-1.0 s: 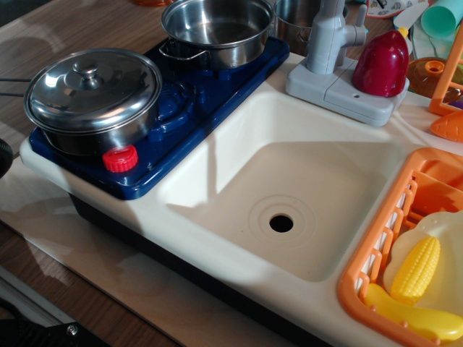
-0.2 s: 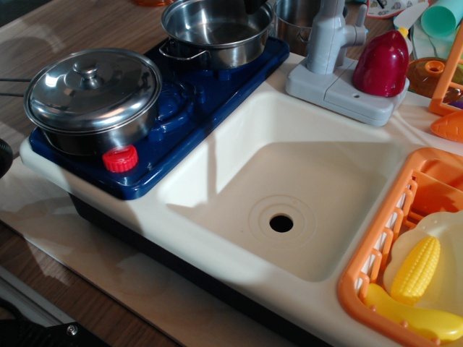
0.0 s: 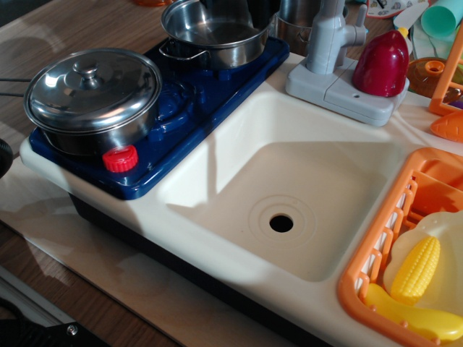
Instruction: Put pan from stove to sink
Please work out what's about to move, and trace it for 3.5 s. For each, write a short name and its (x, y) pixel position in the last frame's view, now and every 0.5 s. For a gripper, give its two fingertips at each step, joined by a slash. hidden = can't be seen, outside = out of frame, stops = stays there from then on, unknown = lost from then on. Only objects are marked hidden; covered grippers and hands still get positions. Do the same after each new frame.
open steel pan: (217, 31) (215, 30) (212, 28) (202, 28) (199, 12) (209, 53) (257, 90) (281, 163)
black robot gripper: (209, 9)/(260, 30) (216, 25)/(256, 46) (224, 41)/(252, 62) (225, 37)/(244, 56) (235, 17)/(253, 35) (255, 61)/(274, 80) (312, 103)/(332, 121) (324, 119)/(355, 127)

